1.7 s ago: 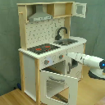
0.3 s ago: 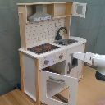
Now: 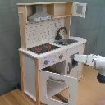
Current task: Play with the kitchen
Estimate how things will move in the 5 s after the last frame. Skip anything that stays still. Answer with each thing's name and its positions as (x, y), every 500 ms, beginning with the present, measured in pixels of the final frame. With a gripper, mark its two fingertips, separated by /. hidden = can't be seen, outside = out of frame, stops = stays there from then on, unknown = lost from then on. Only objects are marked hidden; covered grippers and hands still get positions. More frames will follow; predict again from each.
white oven door with window: (58, 91) (58, 91) (58, 91) (58, 91) (58, 91) (58, 91) (58, 91) (58, 91) (58, 91) (58, 90) (58, 88)
gripper: (71, 57)/(74, 58) (70, 61)/(74, 62) (69, 66)/(72, 68) (67, 70)/(69, 73) (64, 74)/(66, 78) (61, 80)/(64, 84) (60, 85)/(64, 90) (61, 84)/(65, 91) (63, 83)/(68, 90) (67, 82)/(71, 89) (69, 78)/(73, 86)

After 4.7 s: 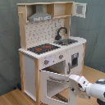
white oven door with window: (59, 90) (58, 87) (57, 85) (56, 83) (55, 81) (53, 81) stops
gripper: (67, 81)/(72, 89) (69, 76)/(73, 84) (68, 70)/(72, 78) (66, 67)/(70, 74) (64, 64)/(67, 72) (63, 64)/(67, 71) (65, 65)/(69, 72) (67, 65)/(71, 72) (68, 64)/(72, 70) (68, 64)/(73, 69) (68, 64)/(73, 67)

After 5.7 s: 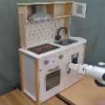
gripper: (68, 65)/(74, 66) (67, 65)/(72, 66) (63, 62)/(68, 64) (59, 61)/(64, 64) (55, 61)/(60, 64) (52, 61)/(56, 65) (48, 60)/(52, 64) (44, 60)/(49, 64) (44, 61)/(49, 64) (46, 62)/(46, 62) (46, 62)/(46, 62)

